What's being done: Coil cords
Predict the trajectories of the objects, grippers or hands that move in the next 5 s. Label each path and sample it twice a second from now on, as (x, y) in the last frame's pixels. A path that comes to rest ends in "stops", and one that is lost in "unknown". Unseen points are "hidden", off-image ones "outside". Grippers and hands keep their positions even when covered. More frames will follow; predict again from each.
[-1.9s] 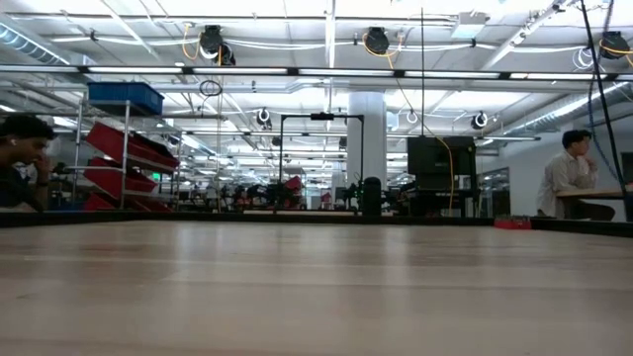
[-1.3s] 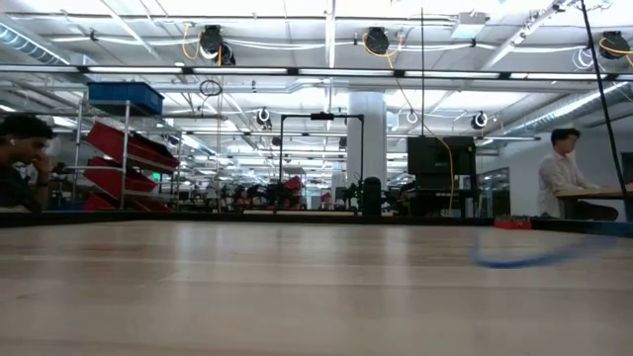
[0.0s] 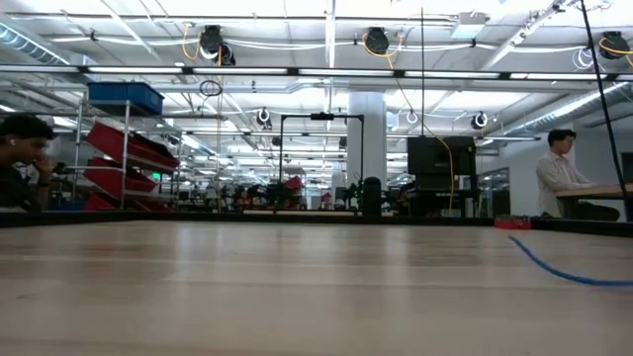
blue cord: (568, 276) (583, 273) (581, 270) (556, 267) (527, 269) (538, 170) (531, 254) (530, 267) (532, 249) (519, 174) (539, 336)

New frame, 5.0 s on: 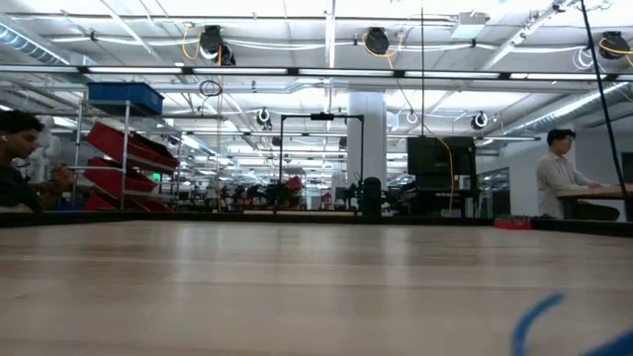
blue cord: (539, 336) (537, 290) (543, 315) (533, 316) (540, 296) (563, 229) (611, 120) hidden hidden hidden hidden

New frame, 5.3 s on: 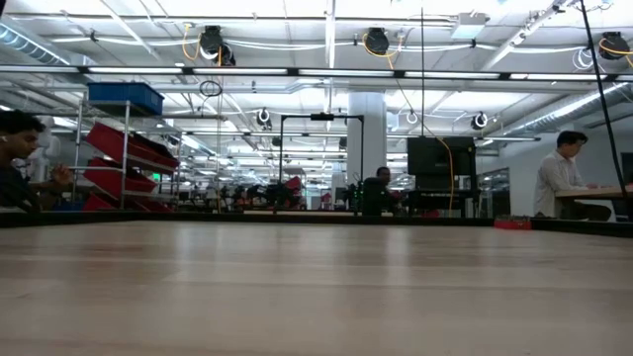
blue cord: hidden hidden (607, 114) (572, 103) hidden hidden hidden hidden hidden hidden hidden

